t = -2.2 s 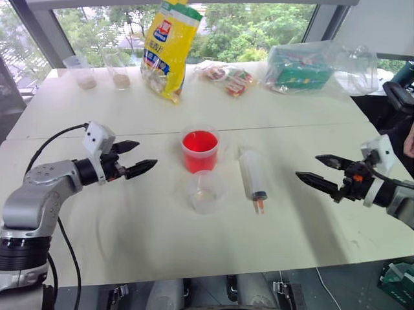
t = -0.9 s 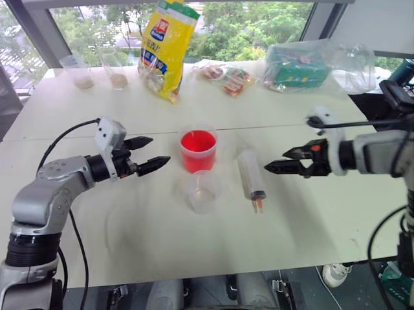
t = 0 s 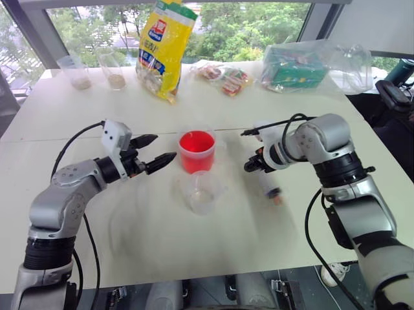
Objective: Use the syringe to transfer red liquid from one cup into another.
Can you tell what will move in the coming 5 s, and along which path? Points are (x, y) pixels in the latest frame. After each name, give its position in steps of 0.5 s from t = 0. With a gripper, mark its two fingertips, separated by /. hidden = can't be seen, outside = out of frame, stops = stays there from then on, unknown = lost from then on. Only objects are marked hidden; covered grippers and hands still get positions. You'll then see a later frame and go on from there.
large clear syringe: (261, 171) (240, 136) (215, 92) (199, 102) (197, 121) (198, 121) (199, 120) (202, 120) (203, 120) (204, 117) (205, 113)
left gripper: (158, 136)/(177, 153) (154, 124)/(172, 143) (149, 109)/(167, 129) (161, 96)/(178, 117) (185, 82)/(201, 105) (182, 82)/(197, 105) (195, 90)/(209, 115) (205, 88)/(218, 106) (207, 89)/(214, 94) (209, 85)/(214, 87) (211, 79)/(215, 81)
right gripper: (245, 169)/(251, 160) (224, 129)/(236, 121) (197, 80)/(217, 72) (184, 93)/(204, 84) (184, 116)/(201, 103) (184, 117)/(201, 104) (187, 117)/(203, 104) (190, 116)/(206, 104) (189, 116)/(206, 104) (189, 114)/(208, 103) (190, 111)/(209, 101)

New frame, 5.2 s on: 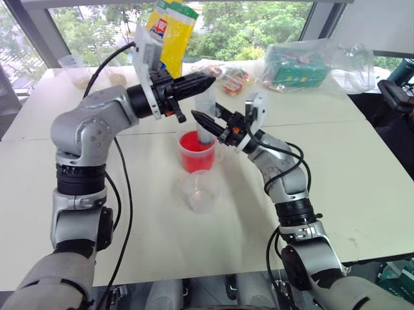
large clear syringe: (206, 111) (201, 106) (195, 94) (208, 93) (203, 145) (204, 146) (205, 147) (203, 147) (202, 148) (203, 144) (209, 110)
left gripper: (212, 76)/(216, 79) (195, 83)/(205, 95) (172, 90)/(188, 112) (164, 70)/(180, 90) (179, 75)/(189, 96) (195, 84)/(204, 104) (209, 94)/(213, 100) (210, 99)/(213, 103) (208, 99)/(211, 108) (178, 90)/(187, 108) (159, 99)/(172, 122)
right gripper: (191, 110)/(210, 101) (186, 105)/(205, 94) (179, 92)/(200, 79) (190, 95)/(214, 80) (187, 145)/(208, 129) (187, 147)/(208, 130) (188, 146)/(209, 130) (186, 145)/(207, 128) (185, 145)/(206, 127) (186, 139)/(208, 123) (191, 99)/(213, 88)

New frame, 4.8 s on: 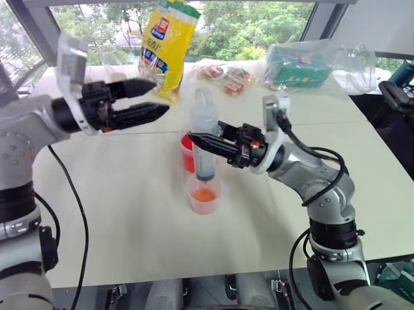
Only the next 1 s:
large clear syringe: (204, 140) (246, 112) (268, 161)
left gripper: (157, 84)/(170, 107) (163, 119)/(176, 144) (168, 136)/(181, 163)
right gripper: (188, 134)/(210, 119) (229, 100)/(243, 95) (252, 150)/(261, 145)

